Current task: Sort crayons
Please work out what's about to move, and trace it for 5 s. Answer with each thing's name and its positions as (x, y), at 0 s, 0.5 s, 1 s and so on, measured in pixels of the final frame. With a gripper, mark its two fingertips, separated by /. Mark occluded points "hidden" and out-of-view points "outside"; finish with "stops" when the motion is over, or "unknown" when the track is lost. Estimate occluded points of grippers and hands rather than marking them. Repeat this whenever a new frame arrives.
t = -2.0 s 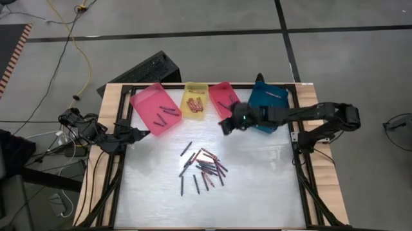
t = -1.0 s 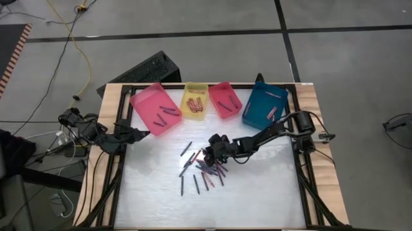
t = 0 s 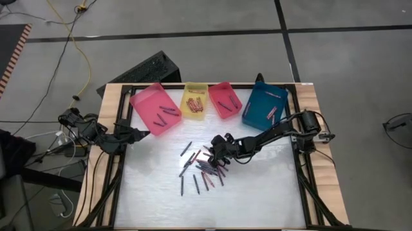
red crayon: (210, 150) (210, 148) (208, 138) hidden hidden hidden hidden hidden hidden (261, 117) (261, 117)
robot's right gripper: (213, 150)/(214, 149) (209, 149)/(209, 149) (207, 139)/(207, 139) (217, 117)/(217, 117) (253, 106)/(253, 106) (260, 109)/(260, 109) (262, 110)/(263, 110) (260, 106)/(265, 105) (225, 121)/(227, 118) (204, 160)/(205, 156) (198, 170)/(199, 166)

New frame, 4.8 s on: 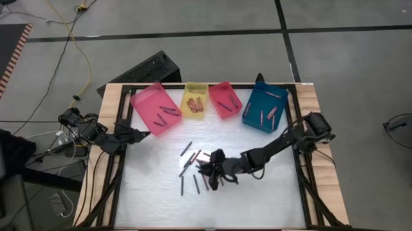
robot's right gripper: (199, 171)/(200, 167) (200, 161)/(202, 157) (206, 154)/(208, 150) (207, 152)/(209, 148) (208, 151)/(210, 147) (205, 151)/(208, 147) (202, 149)/(205, 145) (201, 141)/(202, 136) (229, 134)/(229, 129) (242, 137)/(243, 132) (226, 148)/(227, 144)

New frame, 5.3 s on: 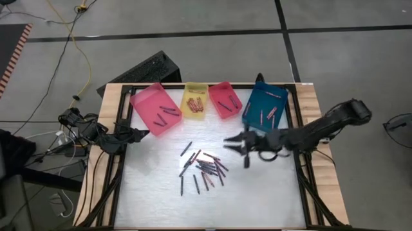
robot's right gripper: (224, 146)/(225, 141) (258, 126)/(259, 121) (251, 131)/(252, 127) (245, 135)/(246, 132) (235, 141)/(236, 138) (219, 146)/(221, 142) (207, 154)/(208, 149) (208, 157)/(209, 153) (209, 156)/(210, 152) stops

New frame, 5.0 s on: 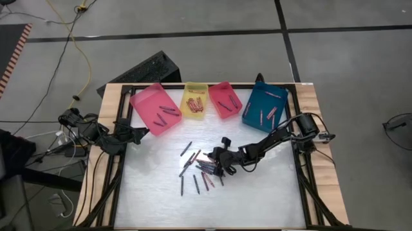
orange crayon: (211, 157) (207, 148) (193, 126) (194, 98) (199, 96) (198, 99) (198, 102) (197, 104) stops
robot's left gripper: (146, 129)/(149, 130) (146, 129)/(149, 130) (147, 129)/(149, 130) (147, 129)/(149, 130) (147, 129)/(150, 130) (147, 130)/(150, 131) (147, 130)/(150, 131) (147, 130)/(150, 131) (147, 130)/(150, 131) (148, 137)/(151, 138) (148, 139)/(151, 140)
robot's right gripper: (210, 153)/(210, 153) (204, 146)/(204, 146) (191, 127)/(191, 126) (191, 96)/(191, 95) (194, 90)/(194, 90) (192, 96)/(193, 95) (194, 99)/(195, 98) (191, 101)/(193, 99) (181, 138)/(181, 135) (184, 148)/(183, 145) (184, 149)/(183, 146)

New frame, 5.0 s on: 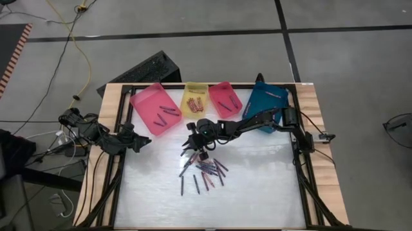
dark blue crayon: (186, 149) (187, 148) (190, 150) (192, 152) (194, 151) (196, 147) (196, 145) (196, 144) (196, 143) (197, 142) (195, 119)
robot's right gripper: (184, 149)/(183, 146) (182, 150)/(181, 147) (188, 150)/(187, 148) (183, 146)/(182, 144) (194, 156)/(192, 153) (194, 152)/(193, 150) (189, 146)/(188, 144) (196, 146)/(195, 143) (201, 144)/(200, 142) (198, 141)/(198, 141) (196, 119)/(196, 119)

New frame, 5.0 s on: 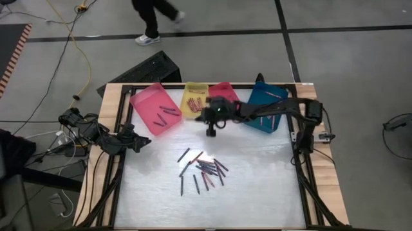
dark blue crayon: (195, 119) (221, 105) (227, 105) (226, 101) (226, 99) stops
robot's right gripper: (196, 119)/(196, 119) (216, 94)/(216, 94) (225, 93)/(225, 93) (224, 95)/(225, 94) (217, 96)/(219, 94) (194, 125)/(194, 122) (181, 144)/(180, 141) (179, 153)/(178, 151) (184, 154)/(183, 152) (188, 154)/(187, 151) (191, 154)/(191, 153)

